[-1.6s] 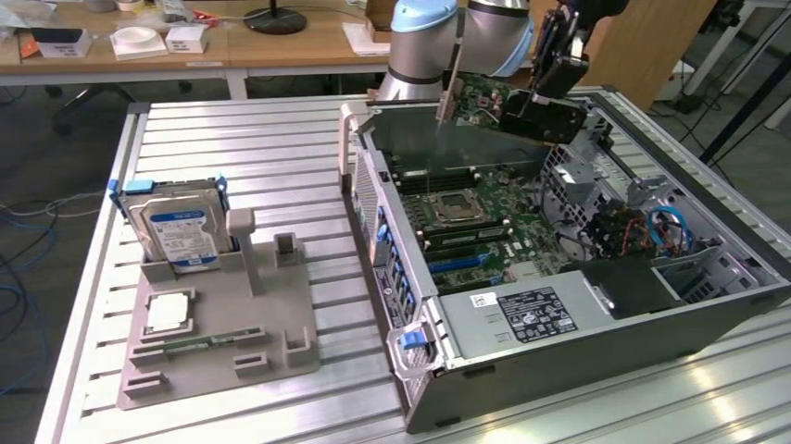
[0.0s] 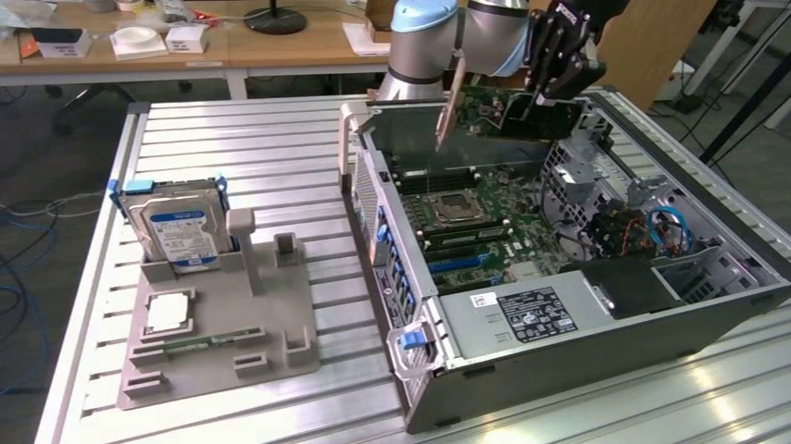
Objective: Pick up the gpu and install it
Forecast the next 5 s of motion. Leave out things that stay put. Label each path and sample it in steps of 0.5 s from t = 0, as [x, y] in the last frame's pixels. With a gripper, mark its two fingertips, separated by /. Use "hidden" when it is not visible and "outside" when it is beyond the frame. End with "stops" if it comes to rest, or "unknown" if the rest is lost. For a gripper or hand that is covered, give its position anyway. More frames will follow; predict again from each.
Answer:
graphics card: [512, 113] [511, 116] [509, 118] [508, 121] [507, 123] [504, 129] [501, 136] [498, 143] [497, 150] [496, 156] [496, 161]
gripper: [525, 111]/[530, 119] [524, 111]/[530, 120] [524, 112]/[531, 120] [524, 113]/[530, 122] [521, 119]/[528, 128] [519, 126]/[525, 134] [516, 132]/[522, 141] [514, 138]/[520, 147] [512, 144]/[518, 153] [512, 151]/[517, 160] [512, 157]/[518, 166]

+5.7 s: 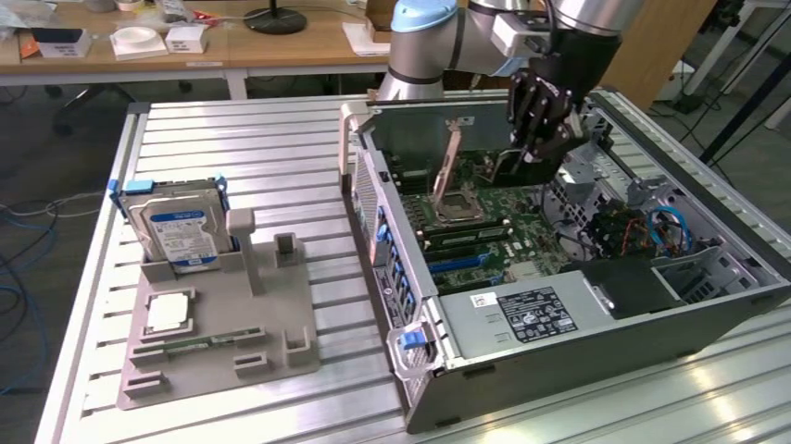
graphics card: [497, 168] [494, 176] [492, 183] [489, 189] [487, 195] [484, 201] [482, 206] [481, 211] [478, 216] [476, 220] [473, 225]
gripper: [513, 163]/[518, 171] [511, 170]/[517, 179] [509, 177]/[515, 186] [507, 184]/[513, 193] [504, 191]/[509, 200] [503, 193]/[508, 203] [501, 197]/[507, 206] [498, 202]/[504, 212] [494, 208]/[500, 218] [490, 214]/[495, 224] [484, 221]/[489, 230]

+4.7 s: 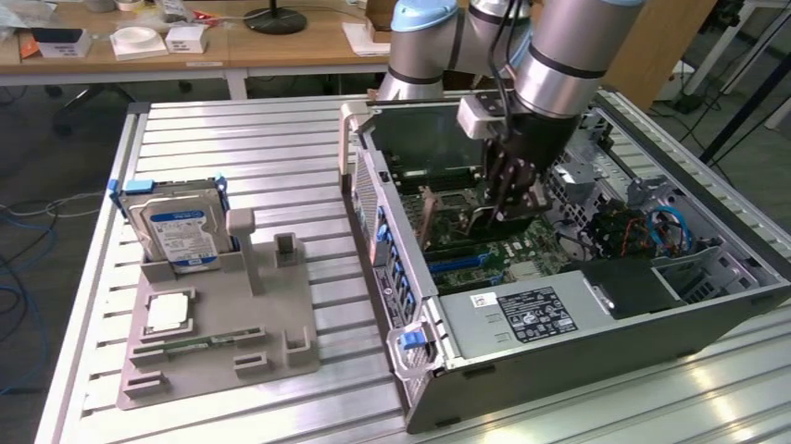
graphics card: [475, 222] [472, 227] [470, 232] [468, 237] [466, 241] [465, 243] [464, 246] stops
gripper: [488, 217]/[493, 226] [482, 223]/[487, 232] [476, 229]/[481, 238] [473, 234]/[478, 244] [472, 237]/[477, 247] [469, 239]/[474, 248] [467, 241]/[472, 250] [464, 244]/[469, 254] stops

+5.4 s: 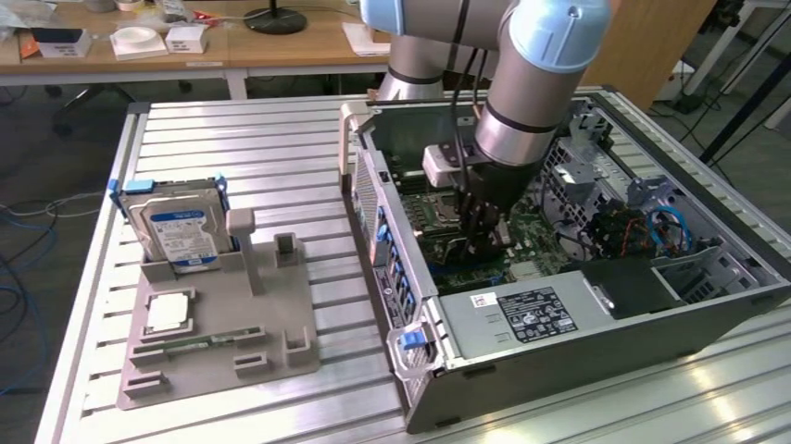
gripper: [461, 248]/[465, 257] [460, 248]/[464, 258] [459, 248]/[464, 258] [457, 246]/[463, 260] [458, 232]/[469, 256] [460, 224]/[472, 248] [462, 229]/[470, 244] [465, 235]/[466, 238] stops

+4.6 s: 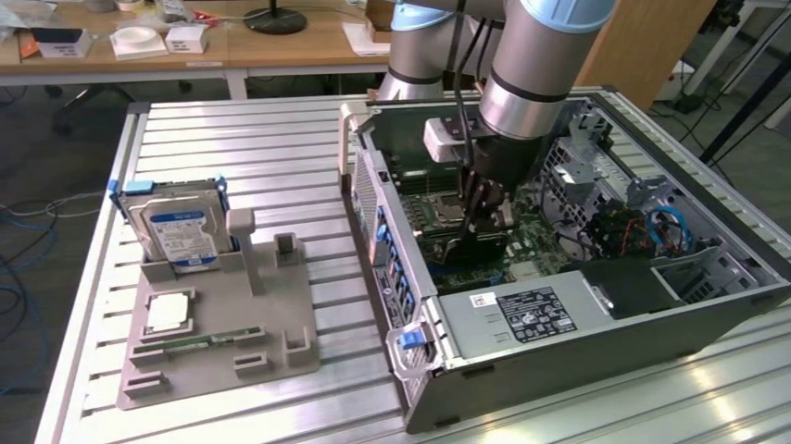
gripper: [466, 236]/[466, 237] [466, 236]/[466, 237] [465, 239]/[465, 239] [464, 241]/[465, 241] [465, 232]/[465, 232] [454, 227]/[454, 227] [438, 228]/[438, 228] [422, 230]/[422, 230] [417, 230]/[417, 230] [413, 229]/[413, 229] [410, 229]/[410, 229]

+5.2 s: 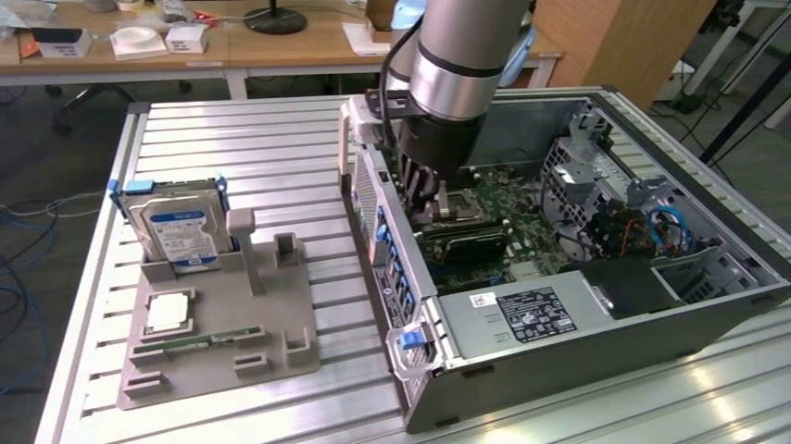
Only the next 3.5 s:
gripper: [409, 229]/[409, 230] [408, 229]/[409, 230] [409, 228]/[409, 228] [409, 226]/[409, 226] [406, 226]/[406, 227] [406, 229]/[406, 229] [408, 224]/[408, 225] [421, 219]/[421, 219]

